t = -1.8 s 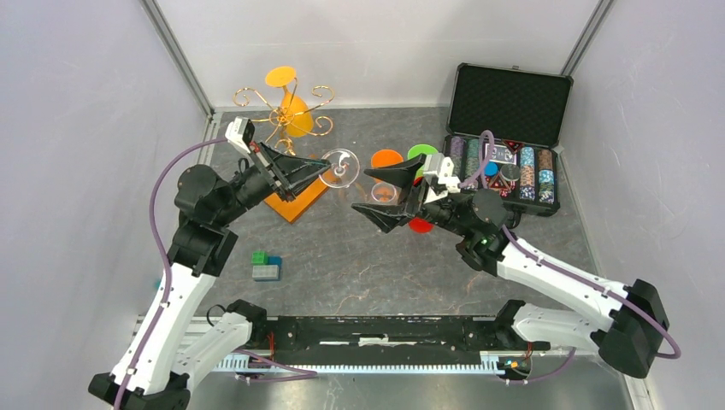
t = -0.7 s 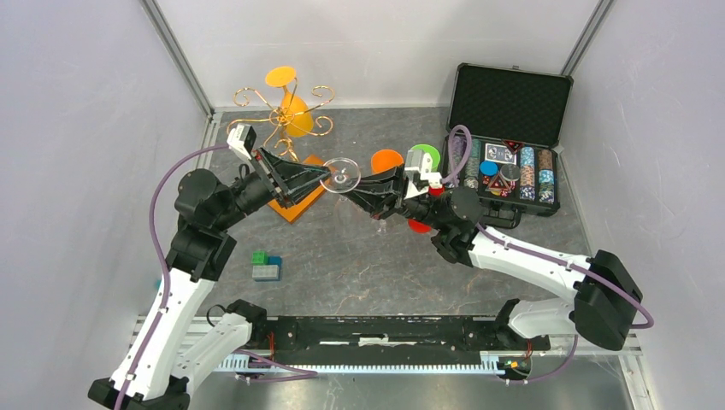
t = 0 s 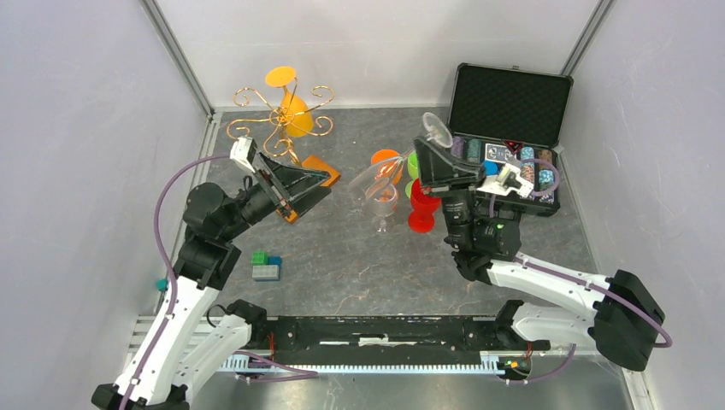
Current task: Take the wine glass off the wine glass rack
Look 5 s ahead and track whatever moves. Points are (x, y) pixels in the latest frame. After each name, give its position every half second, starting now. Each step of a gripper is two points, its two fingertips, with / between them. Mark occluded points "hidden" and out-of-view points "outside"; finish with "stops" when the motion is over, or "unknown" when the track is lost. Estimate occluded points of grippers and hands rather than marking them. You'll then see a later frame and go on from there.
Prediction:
clear wine glass: (390, 168) (387, 162) (385, 158) (383, 157) (380, 156) (362, 153) (340, 153) (317, 196) (316, 222) (346, 234) (375, 246)
robot's left gripper: (330, 187)/(329, 173) (345, 182)/(342, 173) (350, 173)/(347, 168) (348, 169)/(348, 169) (347, 164)/(347, 164) (343, 158)/(343, 158) (315, 166)/(315, 166) (299, 203)/(299, 203) (312, 223)/(312, 223) (375, 245)/(375, 245) (390, 248)/(390, 248)
robot's right gripper: (419, 136)/(419, 136) (424, 129)/(424, 129) (420, 129)/(420, 129) (420, 133)/(420, 133) (419, 137)/(419, 138) (415, 145)/(416, 143) (424, 161)/(431, 156) (441, 179)/(460, 178) (457, 184)/(480, 189) (465, 187)/(488, 194) (479, 191)/(501, 200)

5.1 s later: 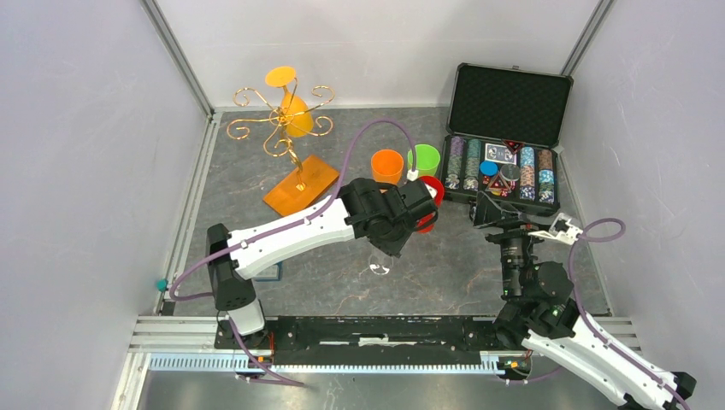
yellow wine glass: (291, 104) (291, 104) (291, 104) (291, 104) (291, 104) (291, 104) (289, 102) (291, 102) (283, 102) (278, 97) (286, 97)
robot's left gripper: (390, 249)/(391, 249) (390, 221)/(410, 234) (299, 105)/(336, 100) (268, 93)/(284, 78) (272, 91)/(282, 75) (276, 88)/(280, 80) (277, 84)/(279, 81) (277, 86)/(280, 80) (275, 82)/(276, 81) (279, 77)/(279, 77) (283, 74)/(283, 74)

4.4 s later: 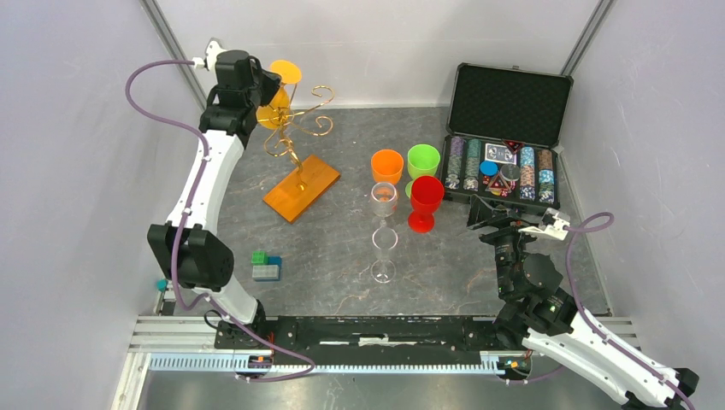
yellow wine glass: (276, 97) (286, 97) (280, 86) (273, 73) (269, 56) (294, 53) (356, 86) (381, 116) (397, 137) (393, 137) (388, 138)
robot's left gripper: (278, 76)/(278, 76) (283, 75)/(283, 75) (272, 72)/(272, 72) (251, 65)/(251, 65) (261, 39)/(261, 39) (261, 20)/(261, 20) (323, 61)/(323, 61) (363, 102)/(363, 102) (347, 112)/(347, 112) (345, 111)/(345, 111) (337, 112)/(337, 112)
robot's right gripper: (474, 195)/(497, 204) (475, 195)/(498, 204) (475, 195)/(498, 204) (475, 194)/(498, 204) (468, 194)/(494, 201) (459, 194)/(486, 199) (443, 194)/(469, 192) (427, 207)/(439, 178) (418, 210)/(426, 175) (424, 205)/(434, 172) (407, 197)/(420, 161)

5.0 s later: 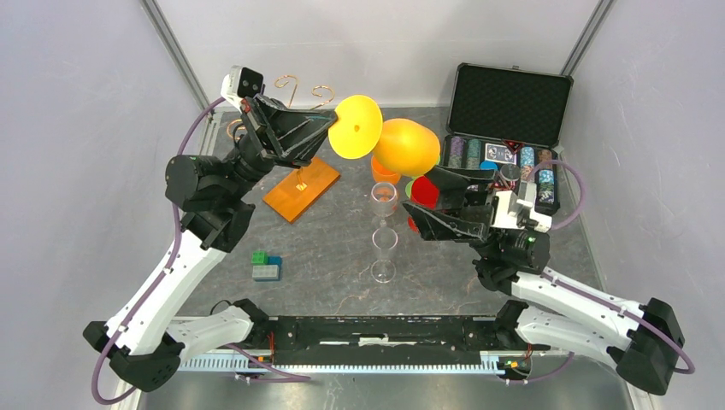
yellow wine glass: (387, 138) (394, 151) (420, 139) (436, 177) (452, 215) (459, 240) (451, 244) (443, 248) (437, 248) (433, 247) (431, 246)
robot's left gripper: (337, 112)/(337, 112) (335, 113)/(335, 113) (348, 120)/(321, 109) (327, 147)/(332, 149) (298, 167)/(325, 174) (284, 173)/(314, 179) (279, 179)/(309, 184) (267, 183)/(298, 186) (260, 186)/(292, 188) (240, 191)/(273, 191) (211, 208)/(245, 205)
robot's right gripper: (406, 198)/(418, 162) (409, 192)/(411, 182) (427, 182)/(427, 182) (466, 146)/(466, 146) (462, 224)/(462, 224) (460, 262)/(460, 262) (443, 268)/(446, 265) (437, 259)/(437, 259) (429, 252)/(429, 252) (419, 246)/(435, 231) (529, 190)/(566, 188)

